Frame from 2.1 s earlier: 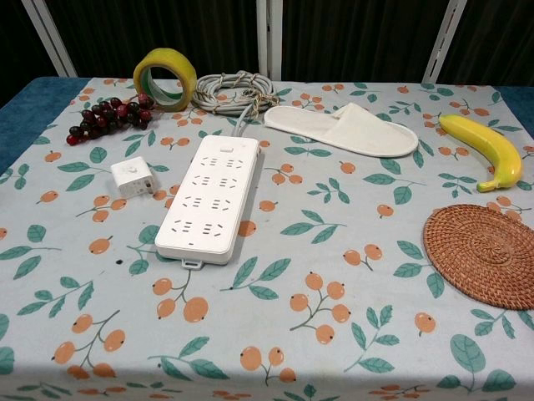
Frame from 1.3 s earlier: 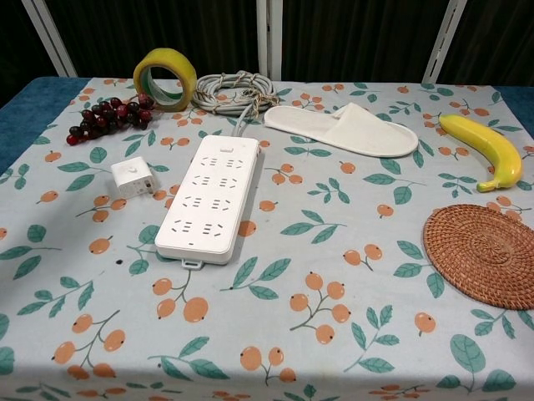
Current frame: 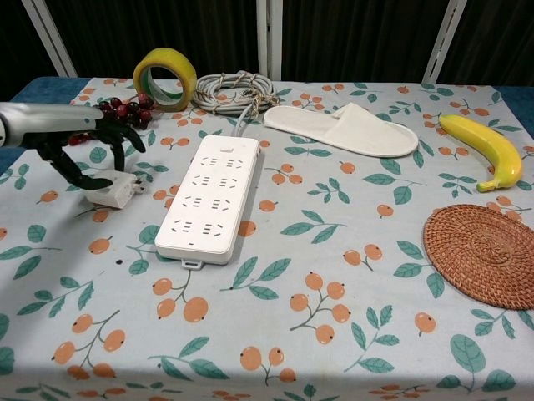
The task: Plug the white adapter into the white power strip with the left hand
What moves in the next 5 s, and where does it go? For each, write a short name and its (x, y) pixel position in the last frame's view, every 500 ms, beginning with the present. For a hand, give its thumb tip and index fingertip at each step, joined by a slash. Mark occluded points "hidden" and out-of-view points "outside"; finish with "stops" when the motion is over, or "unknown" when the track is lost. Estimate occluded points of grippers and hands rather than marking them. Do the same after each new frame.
white power adapter: (113, 189) (108, 190) (108, 190) (110, 187) (109, 180) (108, 178) (108, 178) (105, 173) (91, 163) (61, 174) (73, 185)
left robot hand: (111, 182)/(119, 171) (95, 173)/(104, 159) (97, 198)/(108, 171) (101, 196)/(112, 171) (101, 186)/(113, 166) (98, 178)/(108, 161) (96, 183)/(100, 163) (92, 179)/(88, 164) (75, 168)/(59, 163) (45, 175)/(26, 162) (63, 187)/(33, 170)

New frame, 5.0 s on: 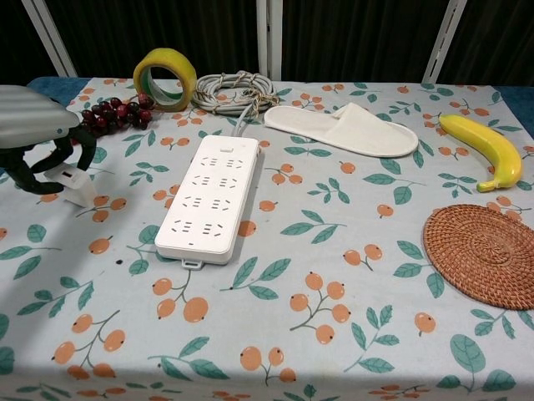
white power adapter: (73, 185) (76, 185) (76, 183) (76, 183) (76, 183) (85, 169) (104, 135) (171, 135) (204, 148) (210, 155) (207, 159)
left robot hand: (63, 187)/(33, 170) (67, 184)/(41, 172) (60, 184)/(67, 155) (61, 186)/(105, 145) (66, 194)/(97, 167) (80, 180)/(96, 156) (102, 143)/(94, 117) (170, 140)/(154, 116) (205, 152)/(188, 129) (211, 159)/(193, 135) (208, 163)/(191, 140)

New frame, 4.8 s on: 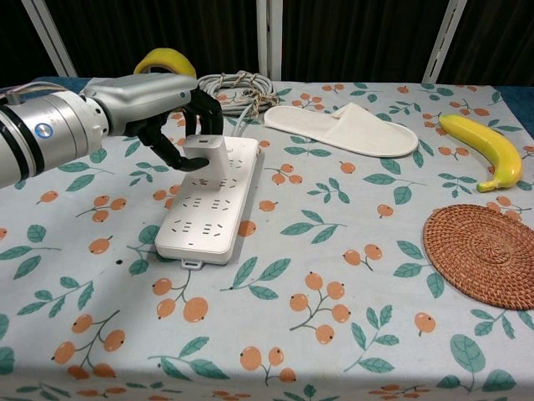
white power adapter: (207, 157) (207, 162) (208, 164) (208, 165) (209, 167) stops
left robot hand: (208, 161)/(190, 138) (209, 166)/(191, 142) (209, 169)/(190, 148) (208, 173)/(187, 156) (207, 178)/(185, 162) (205, 179)/(197, 156) (206, 166)/(223, 146) (219, 94)/(237, 98) (240, 57)/(248, 77) (262, 77)/(256, 97) (259, 82)/(254, 102)

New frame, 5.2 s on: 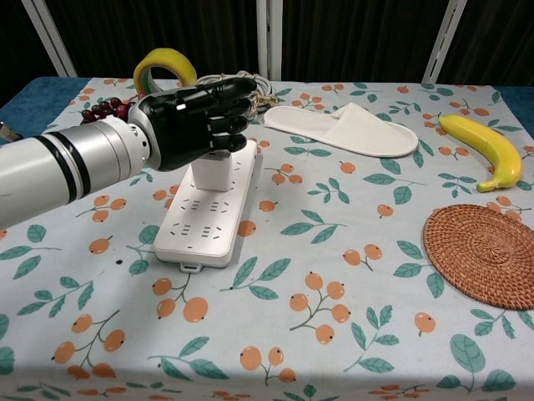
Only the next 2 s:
left robot hand: (255, 84)/(249, 104) (248, 87)/(244, 106) (182, 3)/(192, 21) (43, 81)/(43, 18) outside

